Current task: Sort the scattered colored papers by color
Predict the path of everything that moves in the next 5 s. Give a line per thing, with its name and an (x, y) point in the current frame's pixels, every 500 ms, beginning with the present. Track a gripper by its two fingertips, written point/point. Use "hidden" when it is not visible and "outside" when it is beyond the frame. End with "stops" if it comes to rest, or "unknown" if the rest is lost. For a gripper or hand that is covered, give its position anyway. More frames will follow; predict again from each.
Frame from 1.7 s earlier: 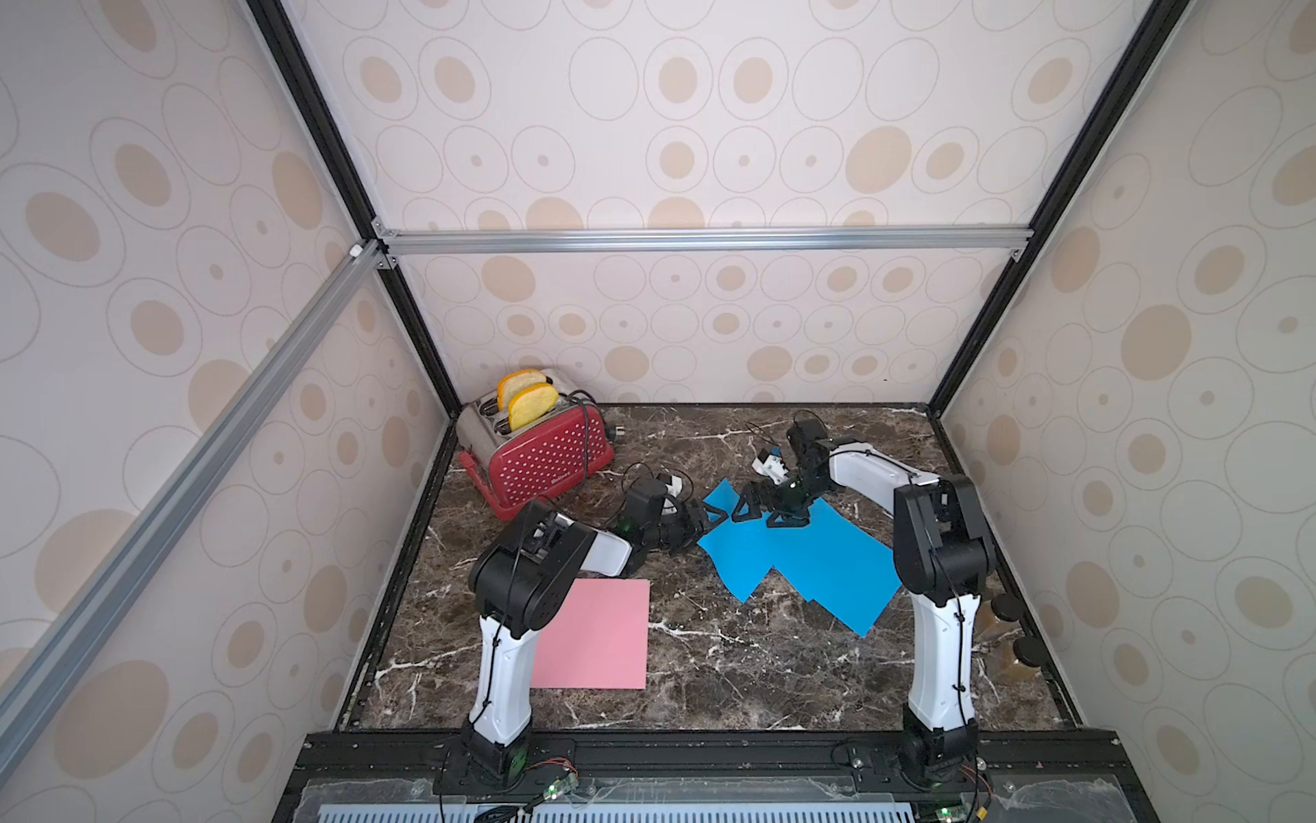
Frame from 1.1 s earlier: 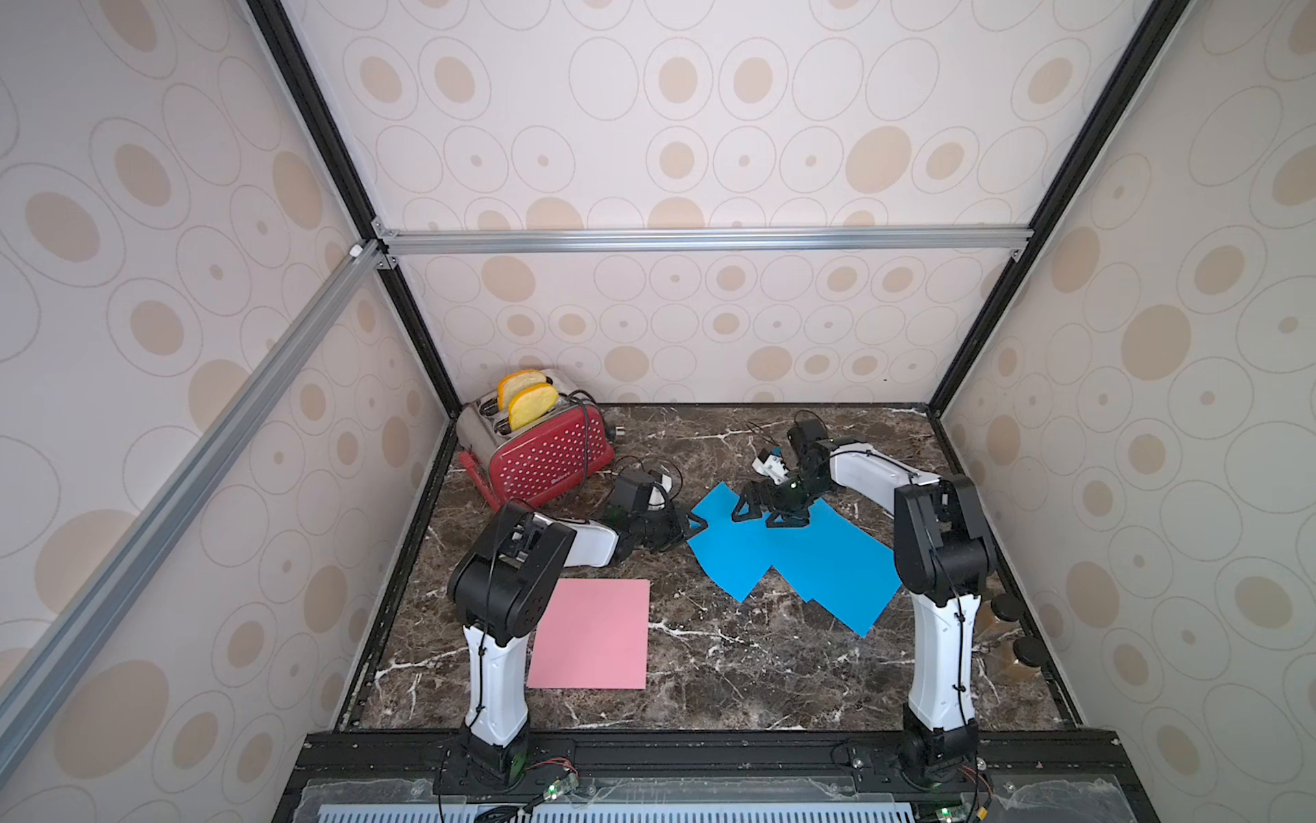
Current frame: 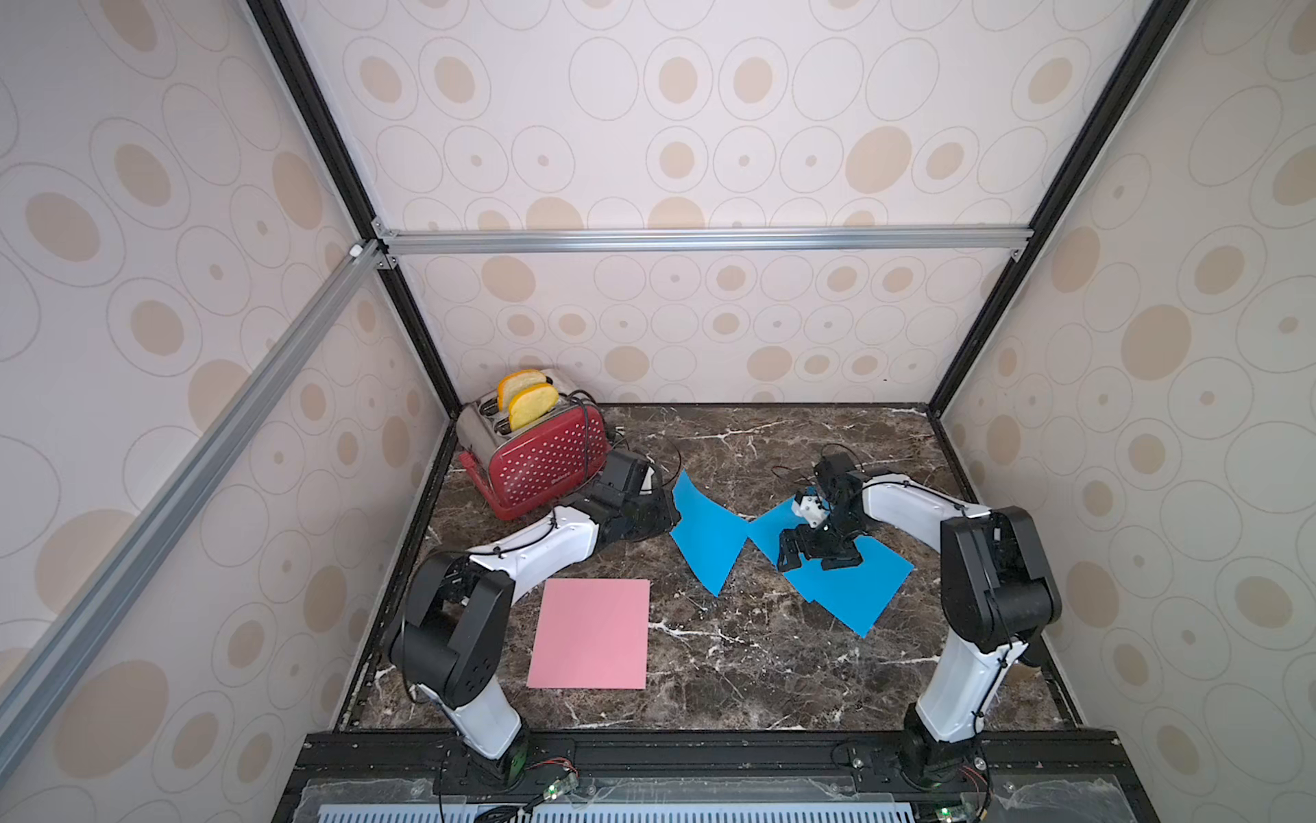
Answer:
blue paper sheet: (707, 533) (719, 579) (736, 621) (730, 644) stops
blue paper sheet: (851, 576) (846, 545) (840, 528) stops
blue paper sheet: (806, 541) (803, 510) (802, 493) stops
robot's left gripper: (679, 517)/(680, 517) (680, 565)/(681, 565) (705, 597)/(705, 597) (703, 608)/(703, 609) (704, 602)/(704, 602) (703, 602)/(704, 602) (703, 602)/(704, 602) (698, 602)/(700, 602) (670, 598)/(676, 600) (658, 538)/(673, 540) (693, 510)/(709, 510)
robot's right gripper: (781, 568)/(824, 567) (781, 528)/(822, 535) (774, 503)/(813, 510) (771, 511)/(805, 526) (750, 562)/(777, 583) (738, 569)/(765, 588) (737, 582)/(765, 601) (737, 583)/(765, 601) (737, 583)/(765, 601) (739, 580)/(769, 598) (777, 489)/(814, 498)

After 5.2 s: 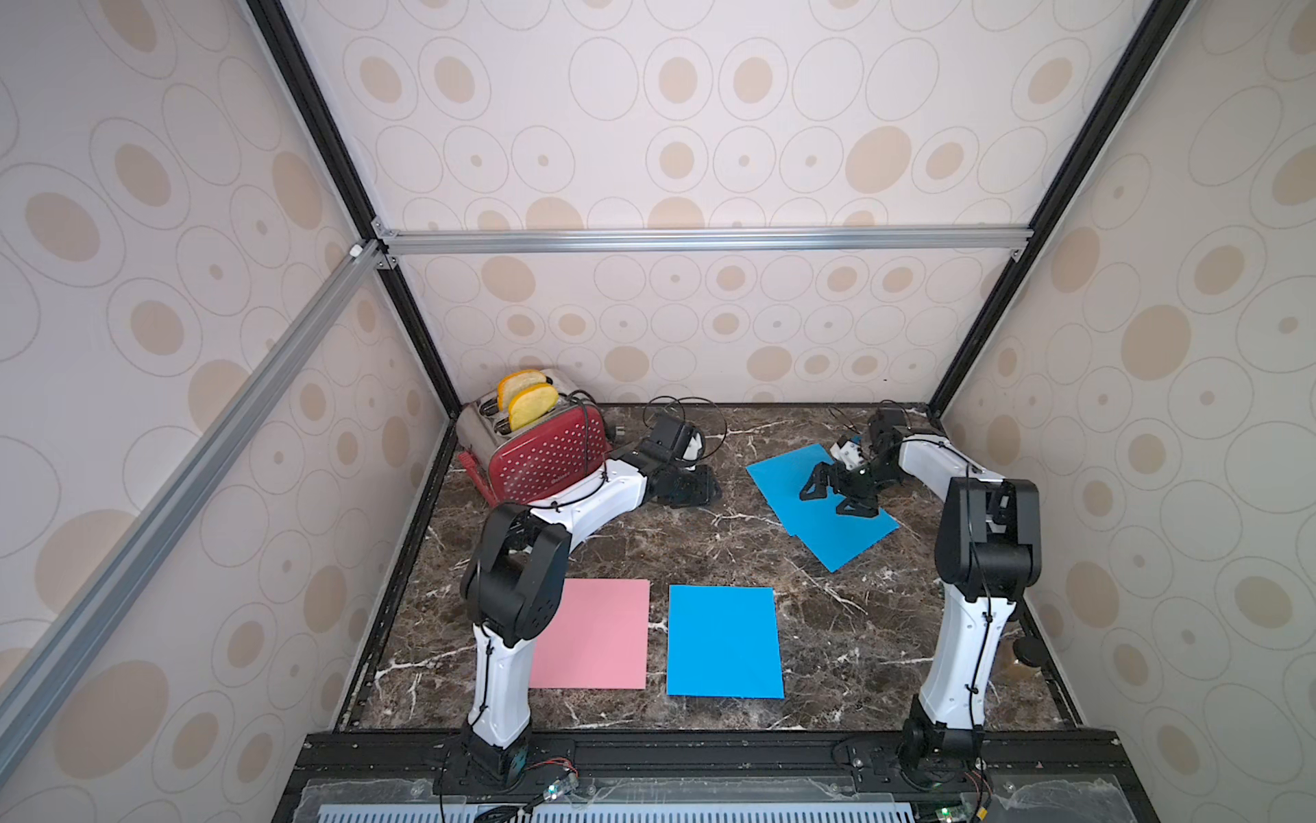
blue paper sheet: (839, 525) (839, 525) (835, 525) (802, 516) (789, 516) stops
blue paper sheet: (802, 486) (802, 486) (800, 486) (783, 482) (772, 483) stops
robot's left gripper: (703, 495)/(721, 494) (719, 491)/(736, 488) (729, 489)/(746, 485) (730, 490)/(749, 487) (728, 495)/(747, 491) (731, 511)/(750, 504) (737, 514)/(751, 502) (756, 483)/(767, 471) (722, 497)/(741, 493) (727, 519)/(747, 515) (740, 517)/(759, 509)
robot's right gripper: (801, 495)/(837, 510) (822, 476)/(856, 494) (819, 478)/(850, 497) (804, 480)/(831, 501) (784, 485)/(811, 503) stops

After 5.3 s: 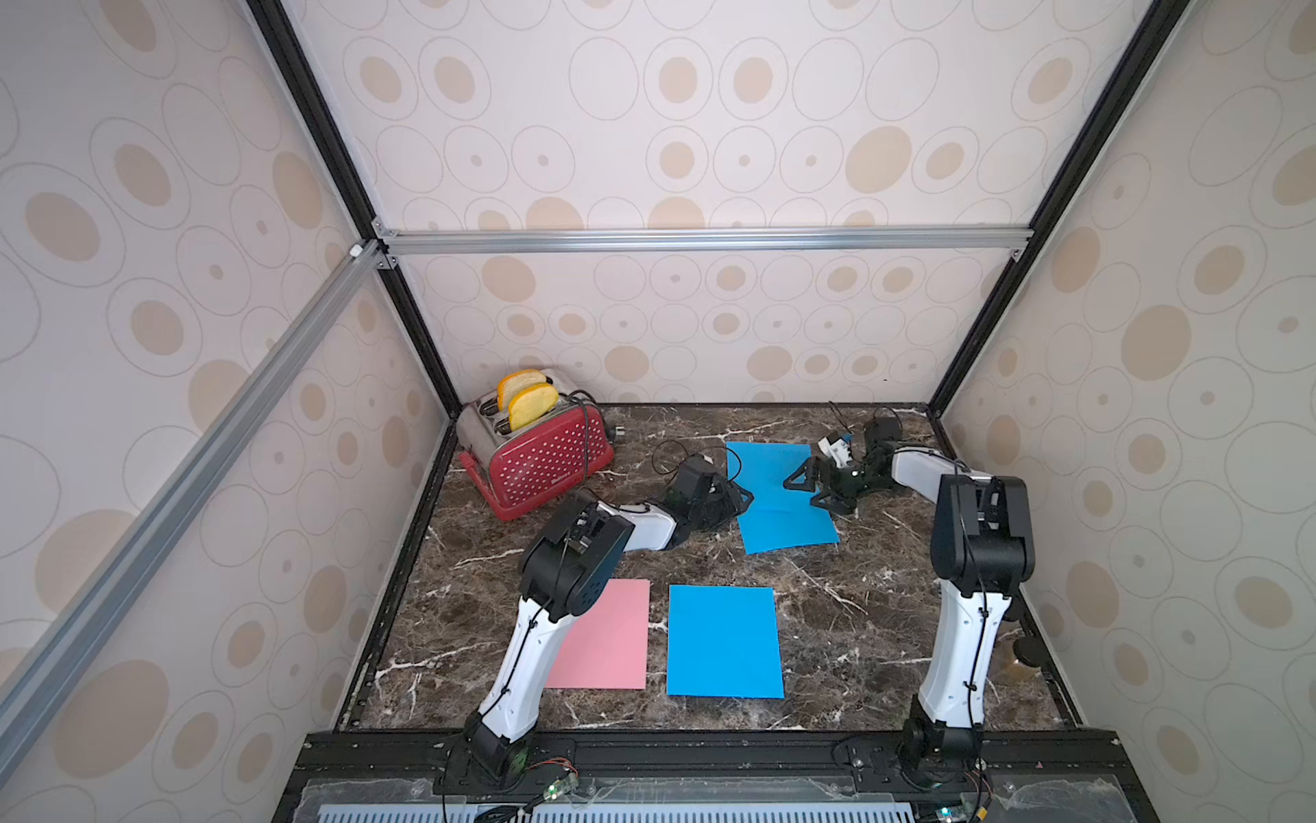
robot's left gripper: (734, 505)/(750, 495) (723, 492)/(741, 483) (732, 502)/(752, 495) (742, 488)/(756, 477) (733, 457)/(744, 444) (712, 499)/(733, 491) (717, 524)/(739, 519) (732, 512)/(753, 502) (751, 499)/(766, 485) (731, 502)/(749, 492) (728, 492)/(748, 486)

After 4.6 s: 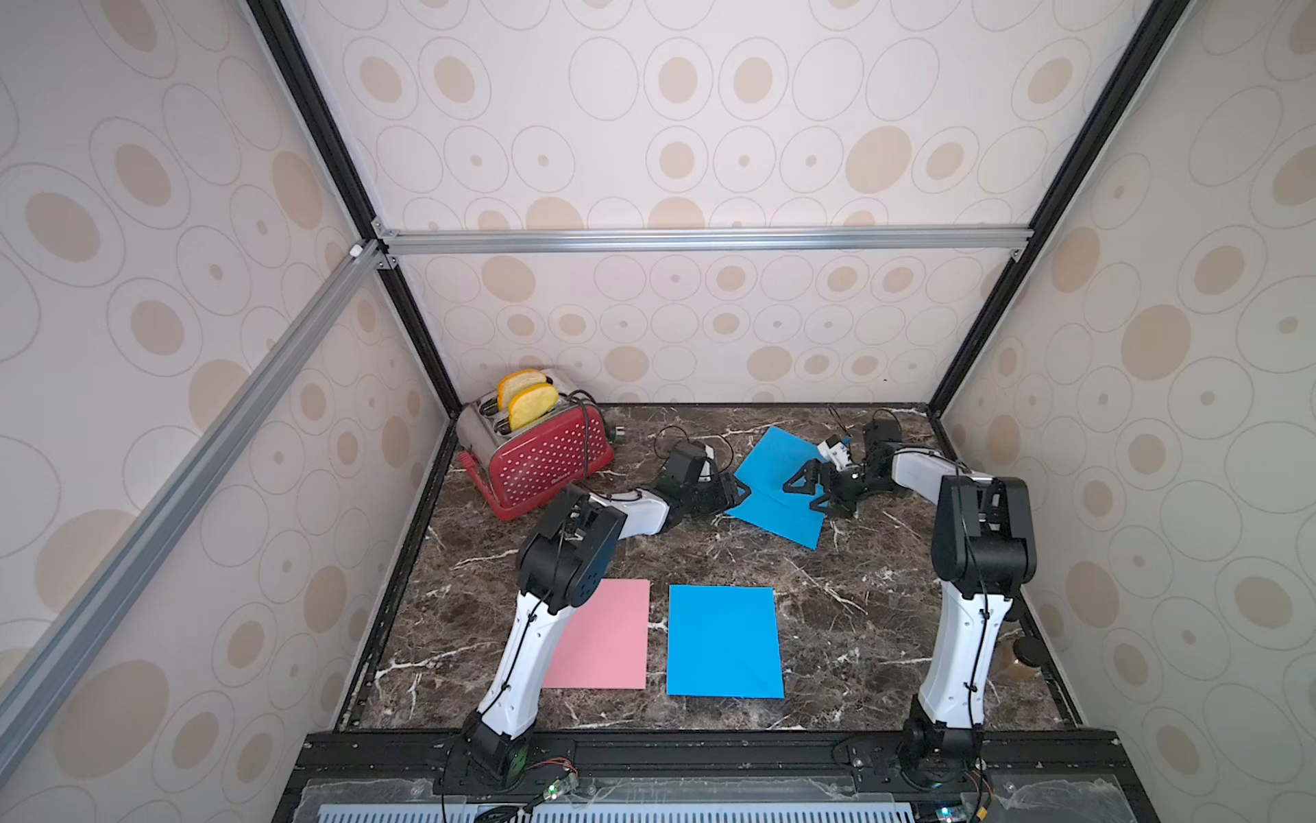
blue paper sheet: (779, 502) (779, 502) (781, 500) (786, 498) (789, 495) (782, 498) (783, 498) (781, 503) (772, 499) (742, 513) (730, 561)
robot's left gripper: (728, 499)/(747, 490) (725, 496)/(745, 490) (733, 507)/(754, 502) (748, 511)/(767, 503) (757, 495)/(772, 484) (737, 484)/(757, 478) (737, 497)/(753, 493) (744, 500)/(744, 500) (742, 480)/(742, 480) (722, 499)/(723, 499) (712, 560)/(712, 560)
robot's right gripper: (784, 489)/(810, 508) (784, 489)/(810, 508) (784, 489)/(810, 508) (784, 489)/(810, 508) (784, 489)/(810, 508) (784, 489)/(810, 508) (784, 489)/(810, 508) (784, 489)/(810, 508) (796, 458)/(826, 474) (797, 473)/(828, 490) (774, 507)/(803, 526)

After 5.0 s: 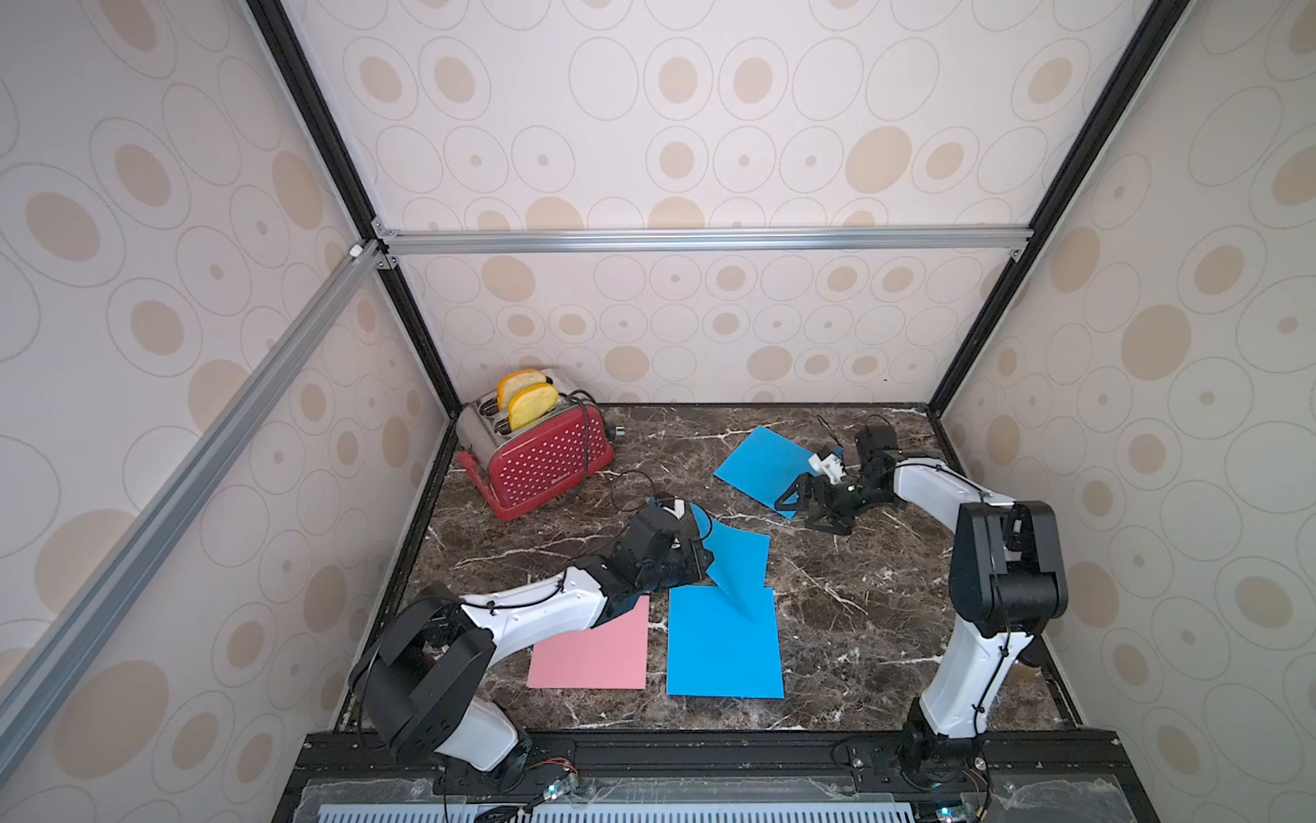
blue paper sheet: (730, 560) (726, 586) (729, 598) (731, 610) (732, 618) (732, 619) (732, 621) (738, 616) (748, 617) (731, 627) (720, 635)
robot's left gripper: (712, 557)/(712, 557) (713, 581)/(714, 581) (714, 578)/(714, 578) (722, 588)/(722, 588) (727, 598)/(727, 598) (727, 599)/(728, 598) (727, 600)/(728, 599) (758, 597)/(758, 597) (757, 621)/(757, 621) (729, 646)/(748, 644) (691, 649)/(712, 650)
robot's right gripper: (776, 505)/(805, 524) (760, 518)/(788, 536) (750, 531)/(779, 550) (747, 538)/(776, 557) (742, 555)/(772, 573) (737, 576)/(767, 592) (737, 586)/(769, 601) stops

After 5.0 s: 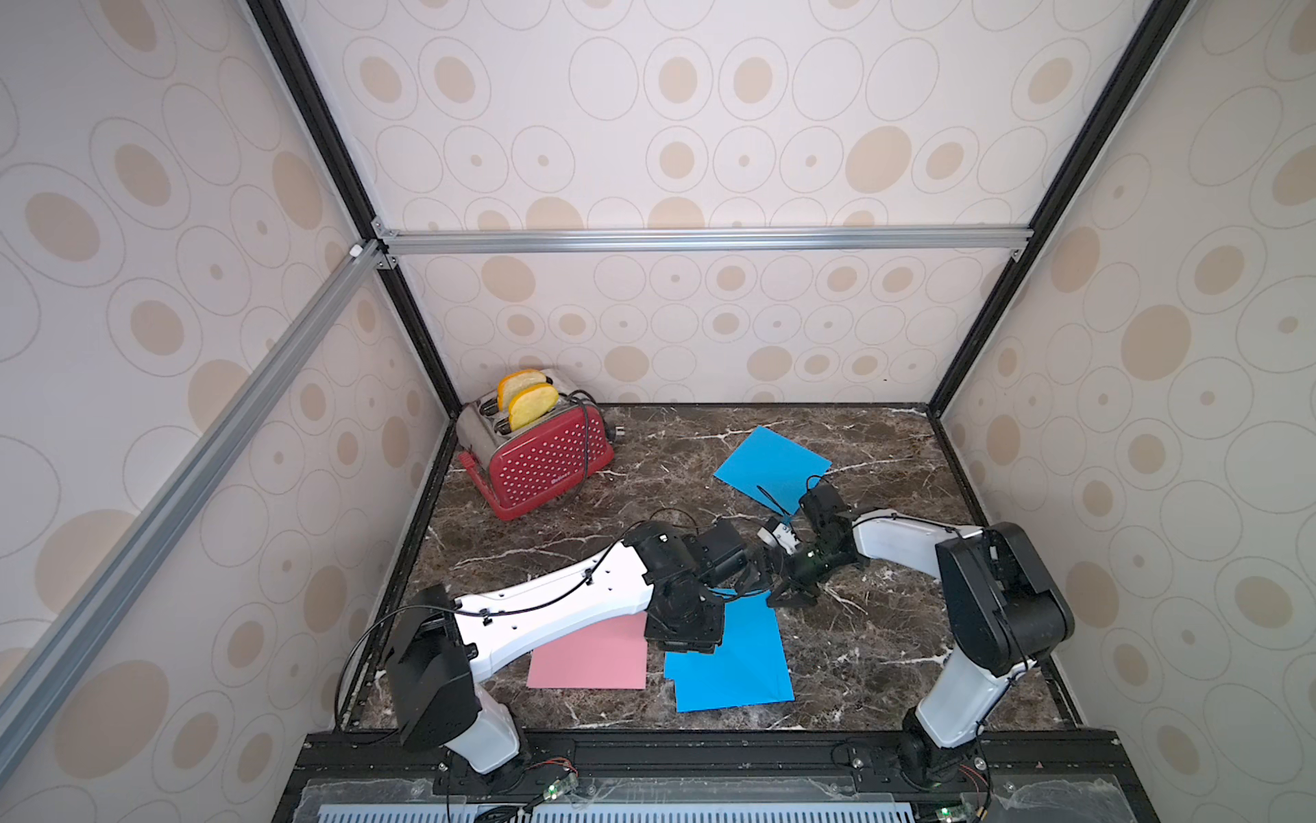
robot's left gripper: (687, 650)/(708, 651) (666, 655)/(667, 655) (665, 647)/(665, 647) (655, 654)/(655, 654) (657, 656)/(657, 656) (659, 661)/(660, 662) (657, 662)/(658, 662) (672, 654)/(672, 654) (704, 693)/(704, 693) stops
robot's right gripper: (737, 589)/(769, 604) (737, 588)/(769, 603) (742, 573)/(778, 581) (769, 628)/(812, 638) (773, 657)/(800, 667) (766, 661)/(786, 672) (768, 647)/(791, 656) (741, 569)/(762, 575) (720, 542)/(734, 548) (712, 557)/(724, 564) (708, 568)/(720, 575)

